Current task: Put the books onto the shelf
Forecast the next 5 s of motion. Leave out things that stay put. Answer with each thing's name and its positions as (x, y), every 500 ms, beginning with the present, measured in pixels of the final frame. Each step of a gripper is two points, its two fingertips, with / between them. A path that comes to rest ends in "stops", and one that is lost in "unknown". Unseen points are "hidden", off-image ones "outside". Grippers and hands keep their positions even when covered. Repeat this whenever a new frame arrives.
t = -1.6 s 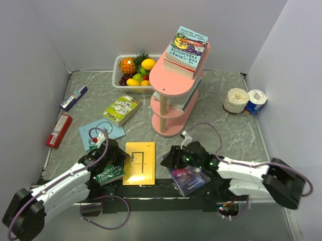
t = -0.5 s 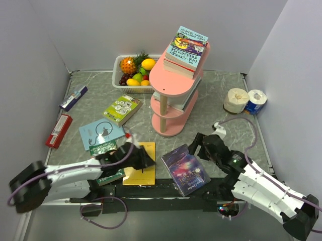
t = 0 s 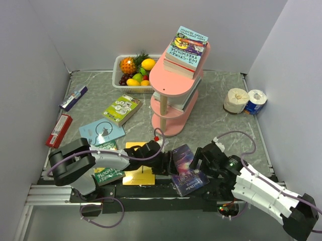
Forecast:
purple galaxy-cover book: (187, 170) (182, 170) (177, 171) (179, 173) (178, 168) (184, 165) (194, 159) (205, 137) (215, 114) (225, 94) (223, 89)
robot's left gripper: (168, 174)/(178, 174) (169, 183)/(176, 182) (165, 184)/(168, 184) (157, 177)/(165, 176) (161, 175)/(168, 175) (167, 175)/(172, 175) (155, 162)/(163, 162) (126, 127)/(136, 123) (113, 112)/(120, 105) (116, 109)/(121, 102) (117, 106)/(122, 99)
robot's right gripper: (190, 167)/(205, 173) (187, 168)/(197, 173) (183, 175)/(194, 179) (184, 185)/(197, 188) (181, 180)/(190, 183) (184, 172)/(188, 173) (197, 168)/(199, 168) (216, 138)/(219, 139) (219, 111)/(221, 113) (219, 103)/(221, 106) (225, 91)/(227, 93)

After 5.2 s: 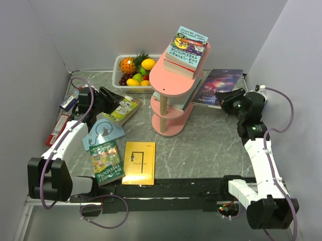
purple galaxy-cover book: (218, 88) (217, 85) (209, 81) (192, 82) (188, 87) (188, 87) (187, 87) (186, 86) (185, 86) stops
robot's left gripper: (119, 104)/(123, 97) (121, 102)/(125, 95) (126, 95)/(129, 89) (137, 91)/(139, 86) (140, 90)/(142, 85) (141, 87)/(143, 82) (144, 83)/(147, 78) (145, 84)/(148, 79) (149, 80)/(152, 75) (151, 82)/(153, 77) (152, 82)/(154, 77)
robot's right gripper: (217, 93)/(218, 96) (216, 92)/(217, 94) (209, 87)/(210, 89) (193, 88)/(193, 90) (188, 91)/(194, 99) (196, 90)/(204, 98) (199, 93)/(204, 97) (202, 93)/(209, 98) (200, 92)/(203, 94) (195, 92)/(196, 93) (193, 90)/(195, 92)

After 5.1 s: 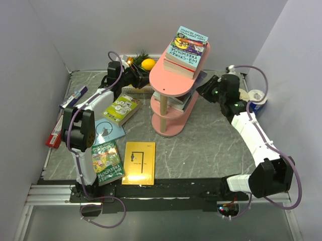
robot's left gripper: (152, 81)/(154, 76) (151, 76)/(153, 71) (152, 78)/(154, 74) (152, 77)/(154, 72) (152, 76)/(154, 71) (153, 76)/(155, 71) (153, 78)/(155, 73) (149, 72)/(151, 67) (151, 74)/(152, 70) (149, 75)/(151, 71) (155, 80)/(157, 76)
robot's right gripper: (197, 89)/(200, 91) (211, 76)/(211, 76) (207, 78)/(207, 78) (205, 75)/(205, 75) (206, 79)/(206, 79) (204, 77)/(204, 77) (201, 78)/(201, 78) (196, 80)/(200, 83) (184, 89)/(187, 91) (188, 92)/(192, 96) (187, 96)/(191, 99)

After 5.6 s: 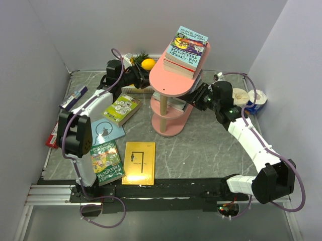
robot's left gripper: (156, 81)/(158, 78) (157, 82)/(158, 79) (156, 83)/(158, 80) (153, 83)/(155, 79) (155, 83)/(157, 80) (154, 84)/(157, 80) (155, 85)/(156, 83) (156, 85)/(156, 85) stops

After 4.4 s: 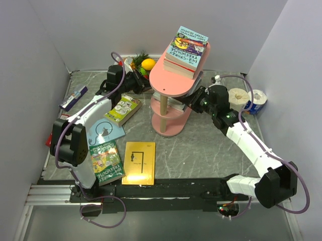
robot's left gripper: (156, 86)/(157, 85) (156, 87)/(156, 87) (157, 88)/(157, 88) (157, 89)/(157, 88) (154, 90)/(155, 88) (143, 85)/(145, 83) (143, 86)/(145, 84) (143, 87)/(145, 85) (143, 88)/(145, 86) (142, 89)/(144, 86) (132, 93)/(135, 89)
robot's right gripper: (182, 100)/(183, 101) (182, 102)/(183, 103) (182, 103)/(183, 104) (181, 104)/(184, 106) (188, 105)/(194, 108) (195, 105)/(195, 105) (193, 105)/(193, 105) (190, 104)/(190, 104) (188, 103)/(188, 103) (199, 103)/(202, 104) (213, 108)/(218, 110)

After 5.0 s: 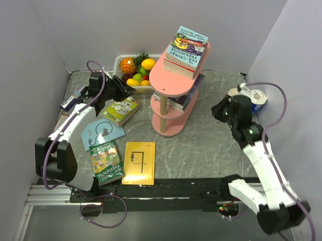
robot's left gripper: (132, 93)/(135, 90) (133, 99)/(136, 96) (135, 99)/(137, 96) (135, 101)/(138, 98) (136, 102)/(138, 99) (136, 101)/(139, 98) (137, 101)/(139, 98) (137, 102)/(140, 99) (138, 98)/(140, 95) (131, 98)/(136, 92) (111, 116)/(125, 107)
robot's right gripper: (213, 108)/(214, 109) (210, 87)/(210, 87) (205, 86)/(205, 86) (203, 85)/(203, 85) (202, 83)/(202, 83) (202, 79)/(202, 79) (197, 91)/(197, 91) (191, 98)/(191, 98) (213, 100)/(213, 100) (200, 113)/(209, 118) (198, 134)/(213, 140)

